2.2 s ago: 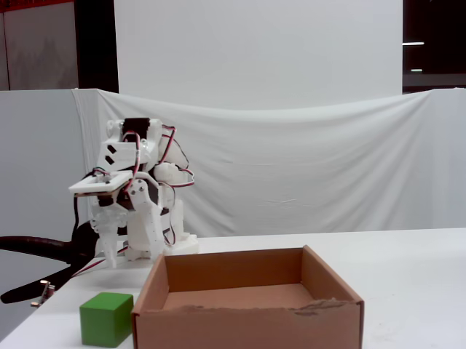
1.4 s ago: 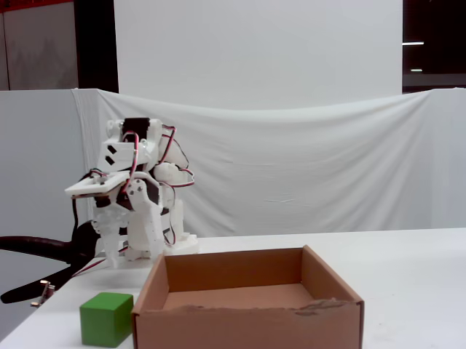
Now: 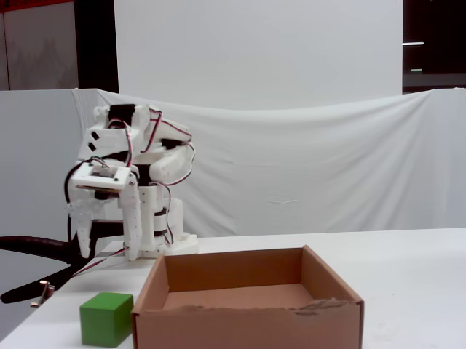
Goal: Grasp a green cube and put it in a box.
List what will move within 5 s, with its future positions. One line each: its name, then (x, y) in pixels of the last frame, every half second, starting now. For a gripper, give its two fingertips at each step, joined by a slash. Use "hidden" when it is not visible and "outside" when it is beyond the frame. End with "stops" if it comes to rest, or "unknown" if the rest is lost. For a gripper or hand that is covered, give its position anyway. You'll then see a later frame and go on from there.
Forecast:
green cube: (106, 319) (106, 319) (106, 319) (106, 319) (106, 319) (106, 320) (105, 320) (103, 322) (98, 325) (101, 308) (114, 252)
gripper: (82, 276)/(102, 276) (70, 282)/(97, 283) (84, 306)/(111, 306) (85, 319)/(113, 314) (67, 348)/(98, 340) outside outside outside outside outside (96, 282)/(106, 281)

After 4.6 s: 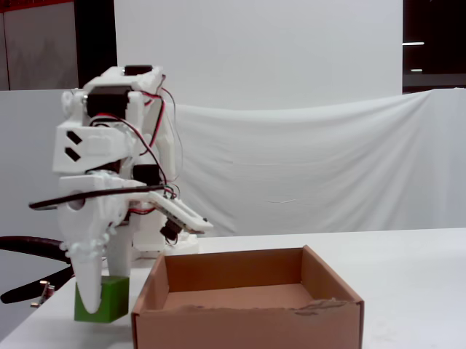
green cube: (102, 299) (117, 241) (151, 230) (189, 237) (189, 263) (192, 272) (195, 281) (198, 286) stops
gripper: outside/(97, 348) (104, 273)/(114, 272) (138, 260)/(148, 259) (186, 268)/(195, 266) (188, 296)/(197, 294) (190, 313)/(198, 311) (197, 317)/(205, 315) (199, 325)/(207, 322) (196, 310)/(213, 305) (102, 238)/(123, 238) (97, 276)/(110, 276)

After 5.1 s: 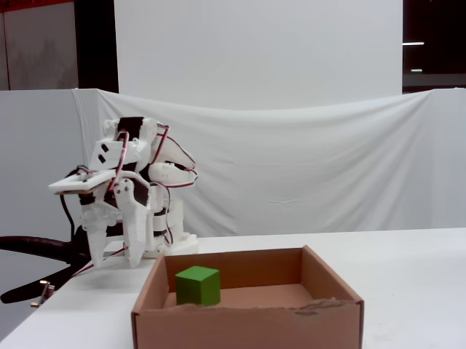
gripper: (100, 283)/(112, 284) (112, 285)/(122, 285) stops

